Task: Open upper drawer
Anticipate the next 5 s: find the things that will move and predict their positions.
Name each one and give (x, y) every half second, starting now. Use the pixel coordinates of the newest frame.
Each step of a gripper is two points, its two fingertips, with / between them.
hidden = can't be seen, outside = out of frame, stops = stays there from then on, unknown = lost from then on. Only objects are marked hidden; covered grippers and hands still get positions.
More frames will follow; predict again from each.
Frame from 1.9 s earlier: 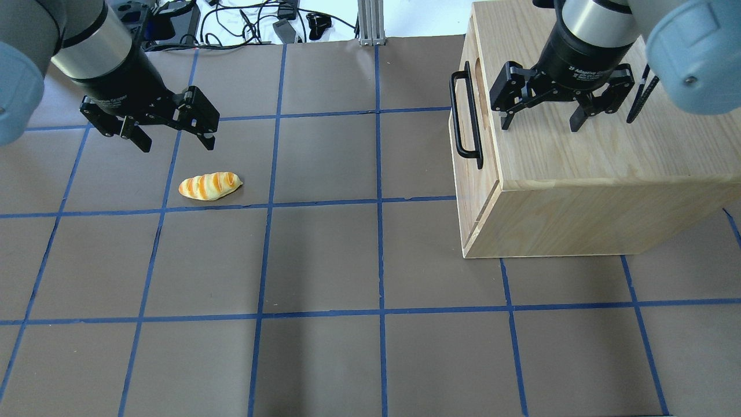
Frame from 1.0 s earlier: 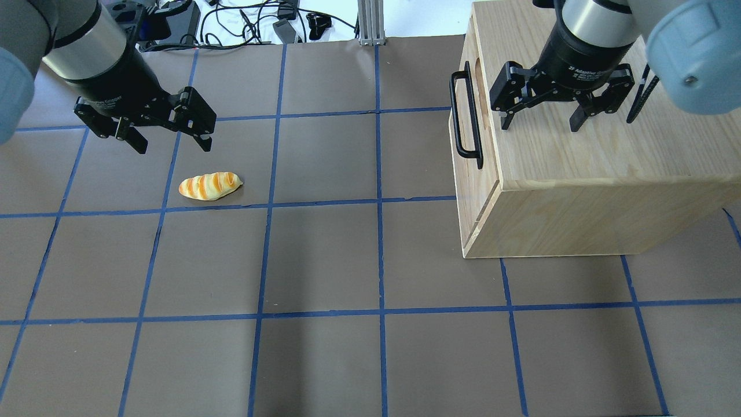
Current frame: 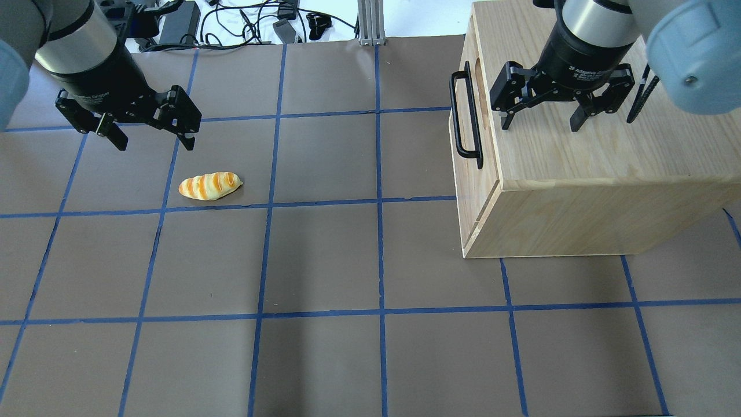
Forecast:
robot's left gripper: (128, 145)/(190, 145) (164, 140)/(224, 141) (249, 137)/(304, 131) (315, 127)/(368, 115) (361, 126)/(412, 110) (388, 128)/(438, 110) (399, 128)/(450, 110) (409, 130)/(460, 112) (414, 133)/(464, 116) stops

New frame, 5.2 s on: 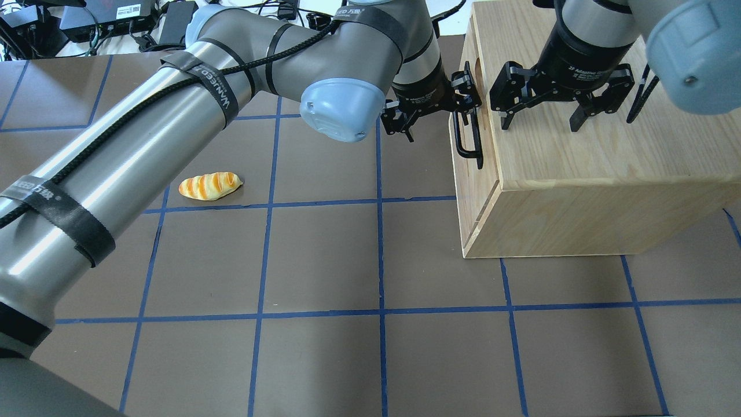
wooden upper drawer with black handle: (530, 116) (529, 116) (523, 116) (516, 116) (508, 116) (500, 116) (490, 116) (474, 116) (460, 116) (447, 116) (432, 116)
robot's left gripper: (413, 137)/(463, 122) (410, 136)/(459, 122) (402, 134)/(451, 121) (395, 129)/(445, 119) (392, 126)/(441, 116) (383, 122)/(432, 114) (368, 120)/(416, 112) (349, 113)/(397, 106) (337, 110)/(384, 104) (323, 108)/(370, 101) (309, 107)/(357, 99)

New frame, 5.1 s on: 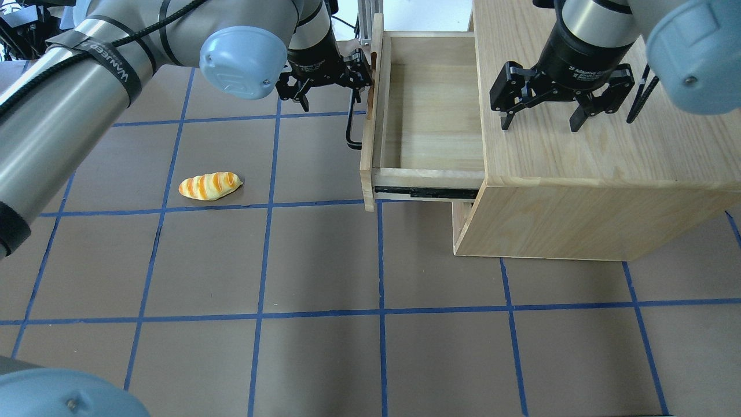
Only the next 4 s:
robot's left gripper: (308, 107)/(356, 99) (303, 108)/(351, 99) (304, 107)/(353, 99) (298, 101)/(349, 91) (280, 96)/(334, 87) (230, 84)/(285, 79) (195, 96)/(250, 89) (164, 96)/(219, 91) (146, 104)/(204, 101)

